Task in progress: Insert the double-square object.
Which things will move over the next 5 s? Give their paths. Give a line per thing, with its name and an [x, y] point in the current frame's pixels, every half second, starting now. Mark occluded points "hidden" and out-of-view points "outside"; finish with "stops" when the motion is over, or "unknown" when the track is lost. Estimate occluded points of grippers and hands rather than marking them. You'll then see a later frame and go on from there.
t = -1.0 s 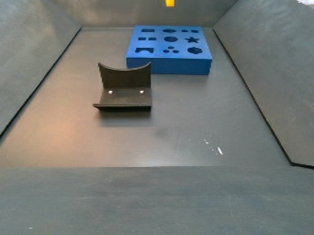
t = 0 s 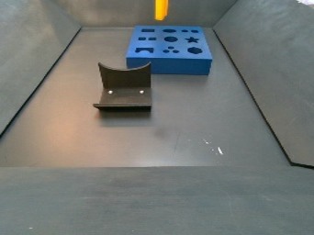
yellow double-square peg: [161, 8] [156, 9] [151, 11] [146, 12] [143, 13] [140, 13] [142, 15] [147, 16] [146, 17] [146, 18] [147, 26]

